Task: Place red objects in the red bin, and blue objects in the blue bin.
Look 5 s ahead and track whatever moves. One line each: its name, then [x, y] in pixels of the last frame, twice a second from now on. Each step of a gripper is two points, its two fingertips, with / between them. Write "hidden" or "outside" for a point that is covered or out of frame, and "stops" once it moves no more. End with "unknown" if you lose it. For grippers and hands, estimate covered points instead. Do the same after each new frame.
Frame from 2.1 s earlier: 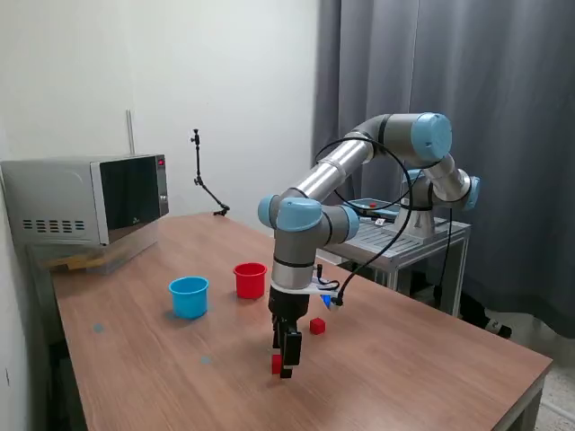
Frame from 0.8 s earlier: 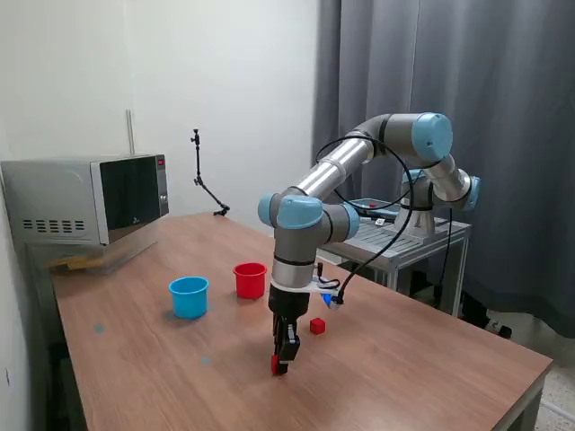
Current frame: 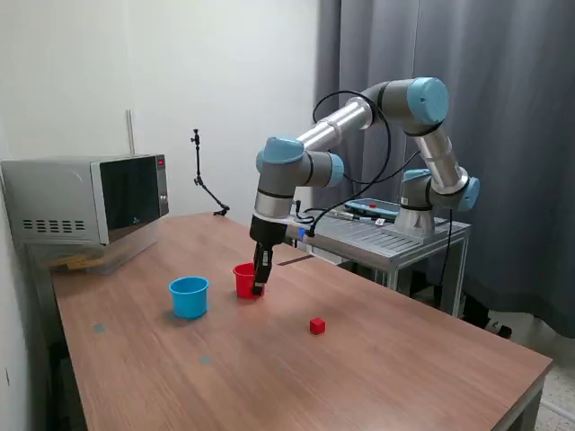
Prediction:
red cube: [257, 286] [257, 256] [264, 254] [261, 253] [253, 249] [253, 253] [254, 255] hidden hidden hidden hidden
gripper: [257, 290]/[257, 290] [259, 258]/[259, 258] [267, 256]/[267, 256] [263, 256]/[263, 256] [255, 252]/[255, 252] [256, 255]/[256, 255] [256, 257]/[256, 257] [261, 249]/[254, 261] [287, 261]/[290, 275] [331, 281]/[356, 294] [323, 294]/[351, 305]

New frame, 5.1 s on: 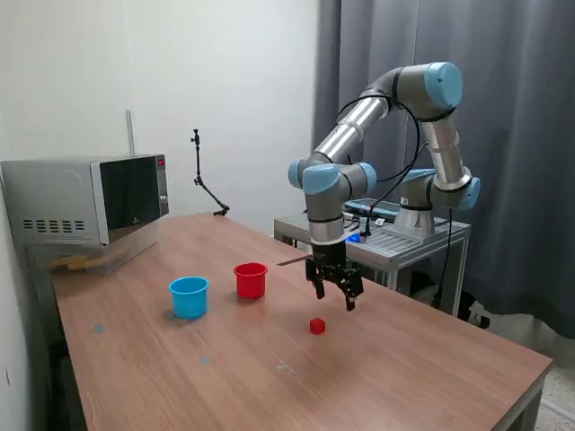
red cube: [317, 326] [317, 326] [317, 326] [317, 326] [317, 326] [317, 326] [317, 326] [314, 323] [300, 310] [261, 261] [255, 255]
gripper: [323, 298]/[351, 309] [321, 307]/[349, 318] [316, 311]/[344, 323] [317, 316]/[344, 329] [310, 318]/[336, 331] [306, 316]/[332, 329] [314, 323]/[323, 328] [319, 327]/[319, 327] [302, 313]/[302, 313] [262, 265]/[262, 265] [256, 256]/[256, 256]

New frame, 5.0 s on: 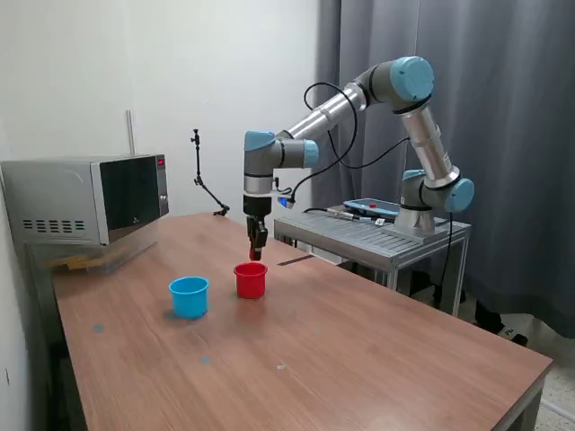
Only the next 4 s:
gripper: [256, 256]/[256, 256] [255, 255]/[255, 255] [255, 255]/[255, 255] [252, 244]/[258, 256] [257, 242]/[266, 253] [297, 193]/[318, 199] [333, 151]/[358, 154] [352, 149]/[379, 147] [350, 149]/[376, 146]

